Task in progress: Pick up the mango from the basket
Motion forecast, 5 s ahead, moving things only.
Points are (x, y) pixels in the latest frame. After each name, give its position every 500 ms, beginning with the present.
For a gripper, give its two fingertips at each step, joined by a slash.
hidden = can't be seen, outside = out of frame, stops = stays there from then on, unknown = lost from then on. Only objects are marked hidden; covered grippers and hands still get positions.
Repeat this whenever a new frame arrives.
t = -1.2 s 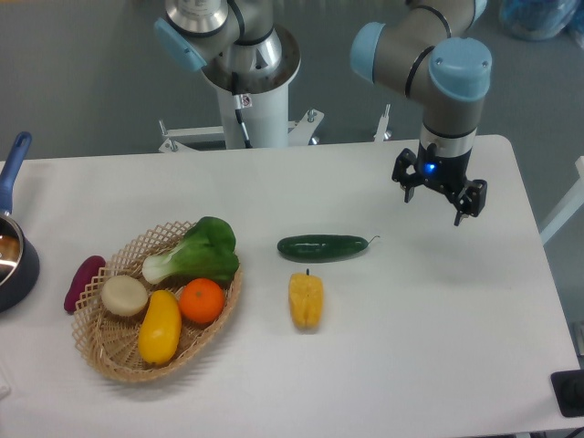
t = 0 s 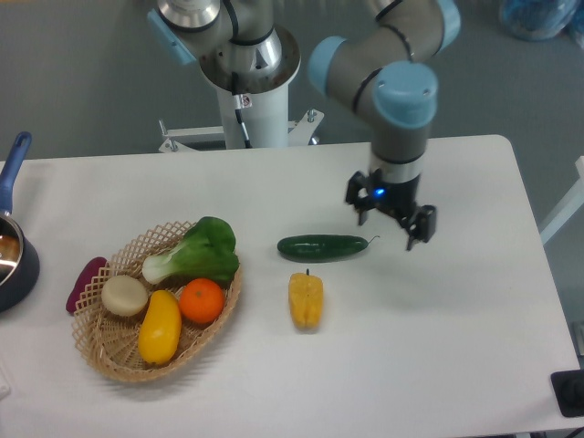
yellow mango: (160, 328) (160, 328) (160, 328) (160, 328) (160, 328) (160, 328) (158, 328) (153, 327) (153, 324) (193, 317) (282, 289)
gripper: (415, 244)/(371, 220) (340, 271)/(294, 250) (259, 276)/(204, 270) (212, 301)/(159, 293) (189, 326)/(135, 319) (179, 330)/(128, 322) (180, 339)/(131, 332) (159, 340)/(153, 339) (147, 337)/(140, 336) (185, 333)/(177, 333) (288, 301)/(279, 300)

